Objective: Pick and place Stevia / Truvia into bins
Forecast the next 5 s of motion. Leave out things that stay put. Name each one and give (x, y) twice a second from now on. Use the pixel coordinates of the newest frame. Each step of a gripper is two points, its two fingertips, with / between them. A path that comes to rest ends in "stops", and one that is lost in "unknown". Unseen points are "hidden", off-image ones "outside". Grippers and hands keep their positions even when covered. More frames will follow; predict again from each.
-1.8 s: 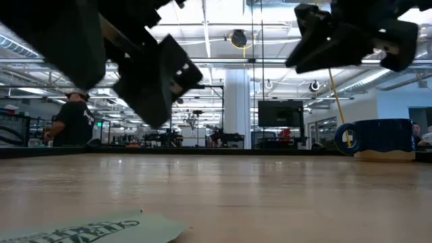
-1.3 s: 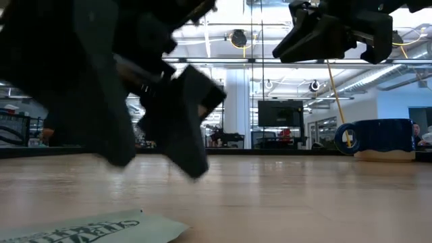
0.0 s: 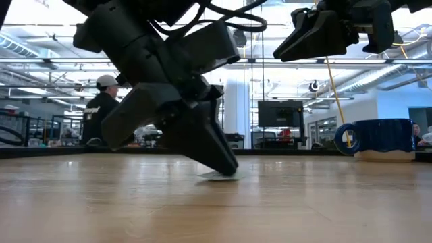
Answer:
pale green Stevia packet: (221, 175) (213, 175) (216, 173) (228, 140) (237, 101) (239, 105) (254, 102) (293, 88) (401, 39) hidden hidden
robot's left gripper: (228, 172)/(226, 177) (229, 161)/(224, 171) (222, 178)/(218, 182) (229, 133)/(229, 134) (243, 98)/(243, 98) (244, 96)/(244, 96) (244, 94)/(244, 98) (225, 81)/(226, 90) (220, 91)/(220, 95) (224, 87)/(227, 91) (212, 70)/(214, 77)
robot's right gripper: (284, 56)/(279, 54) (284, 56)/(279, 54) (284, 55)/(279, 54) (295, 68)/(290, 75) (253, 98)/(256, 109) (239, 102)/(243, 114) (238, 111)/(239, 112) (268, 86)/(268, 86) (408, 37)/(408, 37) outside outside

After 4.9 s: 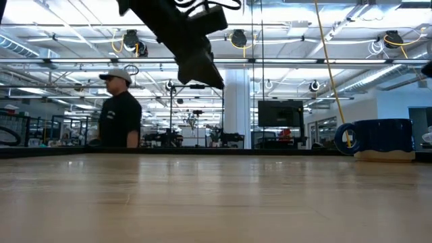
robot's left gripper: (222, 80)/(224, 86) (159, 10)/(159, 8) (102, 26)/(99, 20) (87, 29)/(81, 21) (94, 38)/(87, 30) (102, 56)/(96, 48) stops
robot's right gripper: outside outside (364, 6)/(360, 10) (357, 34)/(353, 36) (343, 54)/(340, 56) (340, 61)/(338, 62) stops

